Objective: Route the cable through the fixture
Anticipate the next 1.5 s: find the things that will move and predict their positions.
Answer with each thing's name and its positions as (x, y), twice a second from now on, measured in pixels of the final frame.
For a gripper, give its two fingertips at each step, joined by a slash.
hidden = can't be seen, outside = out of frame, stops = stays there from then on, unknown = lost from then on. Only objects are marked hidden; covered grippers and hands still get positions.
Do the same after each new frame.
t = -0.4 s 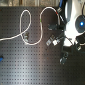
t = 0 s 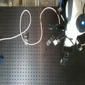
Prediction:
robot gripper: (67, 31)/(67, 33) (67, 31)/(67, 33) (66, 34)/(66, 35) (66, 35)/(66, 37)

